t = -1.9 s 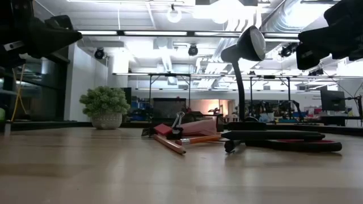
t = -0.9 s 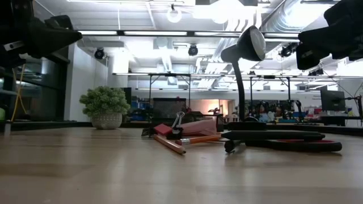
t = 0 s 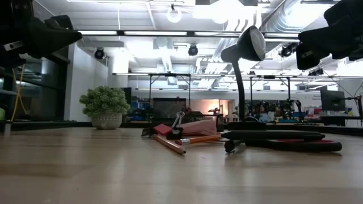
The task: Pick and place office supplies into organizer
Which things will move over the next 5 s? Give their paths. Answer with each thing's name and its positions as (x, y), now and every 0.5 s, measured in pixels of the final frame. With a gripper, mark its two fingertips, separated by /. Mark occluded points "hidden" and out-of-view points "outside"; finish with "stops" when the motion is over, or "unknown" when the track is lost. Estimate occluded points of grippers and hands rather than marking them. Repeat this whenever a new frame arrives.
robot's left gripper: (80, 37)/(80, 37) (80, 37)/(80, 37) (80, 37)/(80, 37) (80, 37)/(80, 37) (80, 37)/(80, 37) (80, 37)/(80, 37) (83, 26)/(83, 26) outside outside outside outside
robot's right gripper: (300, 38)/(299, 39) (300, 38)/(299, 39) (300, 38)/(299, 39) (300, 38)/(299, 39) (300, 38)/(299, 39) (299, 36)/(298, 37) (287, 11)/(287, 12) (292, 2)/(291, 3) (294, 3)/(293, 4) outside outside

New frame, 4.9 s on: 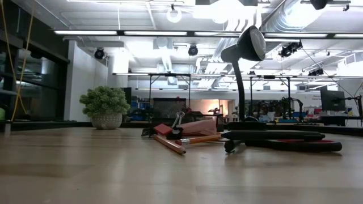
pink sticky note pad: (197, 128) (197, 128) (197, 128) (197, 128) (197, 128) (197, 128) (198, 129) (200, 131) (209, 123) (213, 109) (208, 104)
black binder clip: (176, 128) (176, 128) (176, 128) (176, 128) (176, 128) (176, 128) (176, 128) (177, 131) (181, 132) (185, 131) (186, 134)
robot's left gripper: outside outside outside outside outside (125, 4)/(125, 4) (121, 9)/(121, 9) stops
robot's right gripper: outside outside outside/(256, 8) (248, 35)/(240, 41) (229, 65)/(219, 72) (208, 97)/(204, 103) (205, 122)/(201, 124) (205, 132)/(203, 132) (221, 125)/(221, 125) (212, 88)/(212, 88) (212, 92)/(212, 92)

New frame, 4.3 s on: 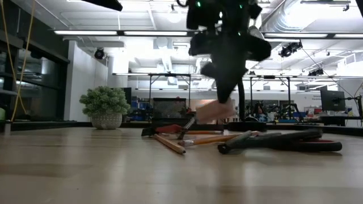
pink sticky note pad: (216, 111) (210, 106) (205, 102) (203, 104) (205, 116) (206, 121) stops
robot's left gripper: (121, 10)/(121, 10) (121, 10)/(121, 10) (121, 10)/(121, 10) (121, 10)/(121, 10) (122, 9)/(122, 9) (122, 9)/(122, 9) (122, 9)/(122, 9) (122, 9)/(122, 9) (123, 14)/(123, 14) (126, 11)/(126, 11) (131, 15)/(131, 15)
robot's right gripper: (221, 101)/(221, 101) (211, 84)/(211, 84) (207, 93)/(207, 93) (207, 97)/(207, 97) (207, 111)/(207, 111) (207, 117)/(207, 117) (210, 117)/(208, 116) (209, 107)/(206, 106) (218, 81)/(216, 85) (286, 87)/(283, 91) (297, 89)/(293, 91)

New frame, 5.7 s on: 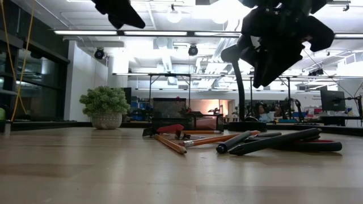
orange pencil: (219, 138) (219, 138) (219, 138) (219, 138) (219, 138) (210, 129) (204, 91) (197, 68) (188, 70) (182, 76) (179, 79)
orange pencil: (170, 144) (170, 144) (170, 144) (170, 144) (170, 144) (121, 141) (96, 139) stops
robot's left gripper: (144, 27)/(144, 27) (144, 28)/(144, 28) (136, 36)/(136, 36) (136, 36)/(136, 36) (136, 36)/(136, 36) (136, 36)/(136, 36) (135, 35)/(135, 35) (135, 35)/(135, 35) (135, 34)/(134, 34) (132, 36)/(132, 36) (135, 38)/(135, 38)
robot's right gripper: (262, 86)/(255, 87) (253, 83)/(247, 84) (255, 88)/(247, 89) (256, 125)/(247, 124) (259, 139)/(250, 137) (256, 138)/(255, 137) (233, 93)/(232, 93) (223, 62)/(223, 62) (210, 72)/(210, 72) (208, 77)/(209, 77) (209, 77)/(209, 77)

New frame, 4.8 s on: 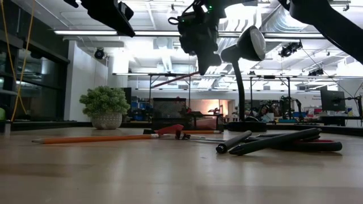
orange pencil: (178, 79) (182, 79) (183, 74) (181, 66) (176, 46) (170, 27) hidden hidden hidden hidden hidden
robot's left gripper: (133, 36)/(133, 36) (136, 40)/(136, 40) (138, 42)/(138, 42) (135, 50)/(135, 50) (155, 20)/(155, 20) (155, 3)/outside outside outside outside outside outside
robot's right gripper: (205, 73)/(205, 74) (212, 74)/(212, 74) (210, 66)/(210, 66) (208, 59)/(208, 58) (212, 42)/(212, 42) (197, 30)/(197, 29) (184, 21)/(185, 21) outside outside outside outside

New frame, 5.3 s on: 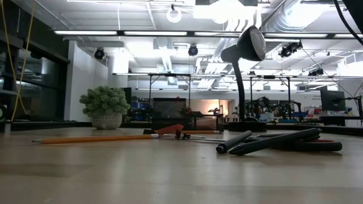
orange pencil: hidden hidden hidden hidden hidden hidden (158, 1) (167, 11) (178, 34) (177, 61) (176, 76)
robot's left gripper: outside outside outside outside outside outside outside outside (187, 23)/(187, 23) (187, 57)/(187, 57) (184, 72)/(184, 72)
robot's right gripper: outside outside outside outside outside outside outside (210, 25)/(212, 25) (248, 24)/(249, 24) (243, 25)/(243, 25) (236, 19)/(236, 19)

